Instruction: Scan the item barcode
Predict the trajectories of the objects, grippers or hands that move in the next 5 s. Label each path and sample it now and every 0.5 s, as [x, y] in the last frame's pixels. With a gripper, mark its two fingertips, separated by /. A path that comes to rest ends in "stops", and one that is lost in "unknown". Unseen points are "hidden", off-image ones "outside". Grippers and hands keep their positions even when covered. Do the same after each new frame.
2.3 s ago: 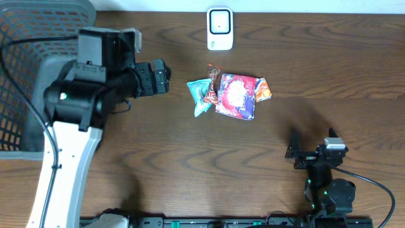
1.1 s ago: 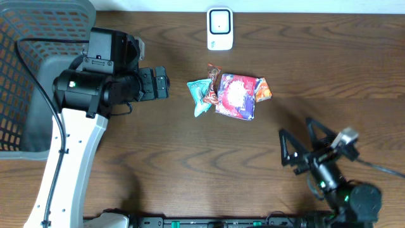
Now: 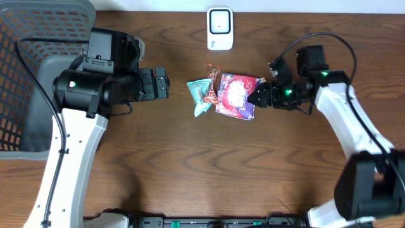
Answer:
purple and red packet: [237, 96] [241, 97] [252, 94] [291, 77] [272, 87] [253, 96] [241, 98] [241, 98] [252, 92] [261, 90] [252, 86]
small orange packet: [261, 90] hidden hidden hidden hidden [286, 81] [285, 82] hidden [285, 82] hidden [287, 82]
robot's right gripper: [249, 100]/[264, 102] [240, 100]/[253, 103] [260, 101]/[260, 101] [299, 80]/[299, 80] [280, 91]/[282, 90] [228, 91]/[252, 83] [260, 85]/[285, 82] [250, 100]/[262, 100] [267, 90]/[267, 90] [294, 75]/[294, 75] [234, 93]/[249, 87]

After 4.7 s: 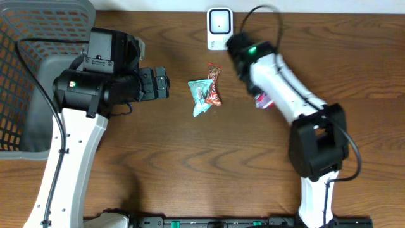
purple and red packet: [265, 89] [244, 88] [235, 90] [234, 90] [227, 61] [217, 14] [263, 34] [332, 55] [374, 68] stops
robot's right gripper: [272, 84]/[272, 84] [216, 83]/[238, 77] [249, 77]/[270, 77] [238, 99]/[243, 100] [237, 38]/[237, 38] [221, 23]/[221, 23] [296, 19]/[296, 19] [376, 53]/[382, 61] [348, 39]/[361, 57] [282, 75]/[301, 77] [286, 80]/[299, 81]

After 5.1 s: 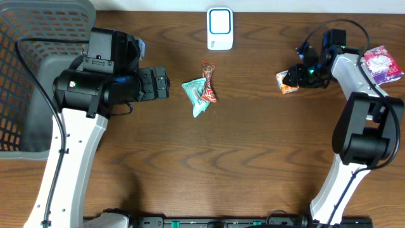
small orange packet: [287, 82] [285, 79] [280, 83] hidden hidden hidden hidden hidden [341, 77] [348, 80] hidden
robot's right gripper: [284, 82]/[296, 82] [285, 79]/[286, 79] [281, 83]/[281, 83] [279, 60]/[279, 60] [254, 56]/[254, 56] [236, 14]/[236, 14] [225, 27]/[225, 27] [299, 28]/[299, 28] [343, 77]/[343, 77] [354, 63]/[386, 64] [261, 36]/[283, 37]

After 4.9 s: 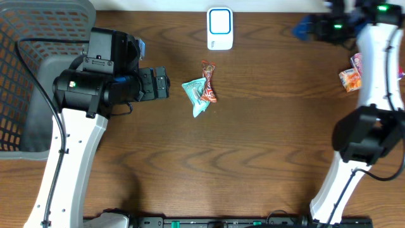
red-brown candy bar: [208, 82] [208, 82] [210, 81] [221, 69] [230, 10] [229, 14] [296, 41] [337, 73] stops
robot's right gripper: [290, 32]/[315, 34] [205, 67]/[225, 69] [207, 86]/[218, 87] [223, 74]/[223, 74] [228, 24]/[228, 24] [226, 36]/[226, 36] [302, 34]/[302, 34] [341, 70]/[368, 72] [263, 62]/[287, 73] [210, 79]/[236, 84] [212, 76]/[239, 80]

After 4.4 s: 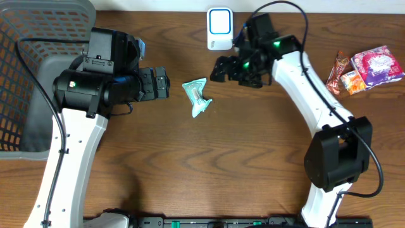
teal packet: [197, 96] [197, 96] [197, 96] [197, 96] [197, 96] [197, 97] [202, 88] [230, 34] [223, 16] [288, 40] [339, 65]
robot's right gripper: [212, 78]/[238, 83] [212, 78]/[239, 81] [203, 79]/[226, 80] [191, 98]/[210, 96] [192, 87]/[208, 82] [186, 100]/[201, 94] [200, 100]/[202, 99] [230, 39]/[232, 39] [215, 24]/[217, 24] [279, 30]/[281, 30] [347, 62]/[375, 66]

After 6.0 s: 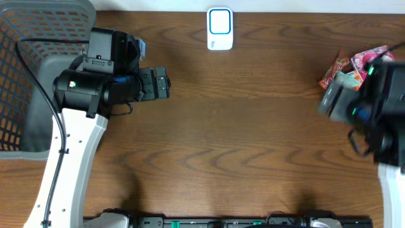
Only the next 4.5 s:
robot's right gripper: [325, 96]/[366, 110] [315, 148]/[355, 161] [314, 148]/[355, 161] [310, 141]/[349, 149] [301, 164]/[338, 164] [294, 169]/[331, 164] [294, 166]/[332, 160] [290, 149]/[326, 142] [286, 136]/[321, 128] [284, 129]/[319, 123]

